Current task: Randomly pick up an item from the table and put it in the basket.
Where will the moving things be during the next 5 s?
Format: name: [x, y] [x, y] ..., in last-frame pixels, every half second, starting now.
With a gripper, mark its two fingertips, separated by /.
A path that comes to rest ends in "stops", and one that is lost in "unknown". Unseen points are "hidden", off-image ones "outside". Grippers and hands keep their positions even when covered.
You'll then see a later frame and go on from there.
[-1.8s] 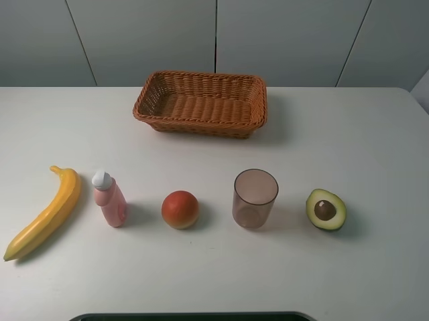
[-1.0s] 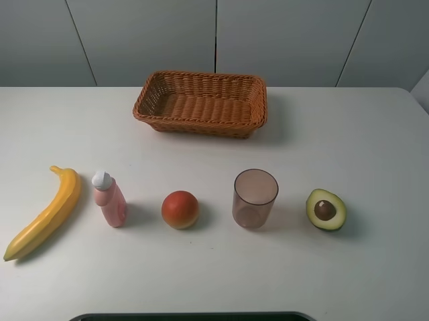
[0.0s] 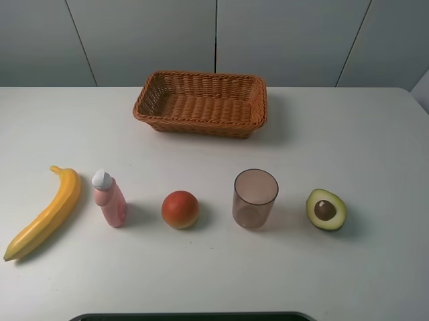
halved avocado: [326, 210] [326, 210] [326, 210] [326, 210] [326, 210] [326, 210] [326, 197] [326, 145] [327, 93] [314, 54] [247, 72]
black gripper: outside outside outside [333, 167]/[388, 163] [311, 204]/[361, 200] [303, 216]/[352, 214] [302, 207]/[349, 205] [305, 154]/[347, 152] [308, 101]/[345, 99] [299, 62]/[330, 60] [236, 78]/[259, 76]

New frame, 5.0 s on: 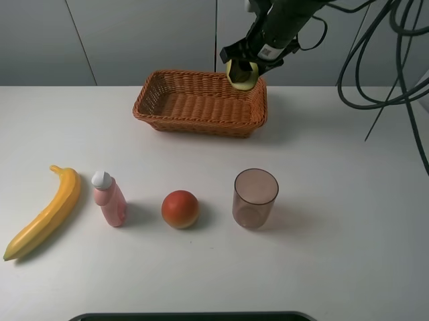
halved avocado: [242, 74] [236, 103] [234, 106] stops
black gripper: [231, 80]/[253, 77] [225, 102]/[250, 98] [222, 94]/[257, 85] outside outside outside outside outside outside outside outside

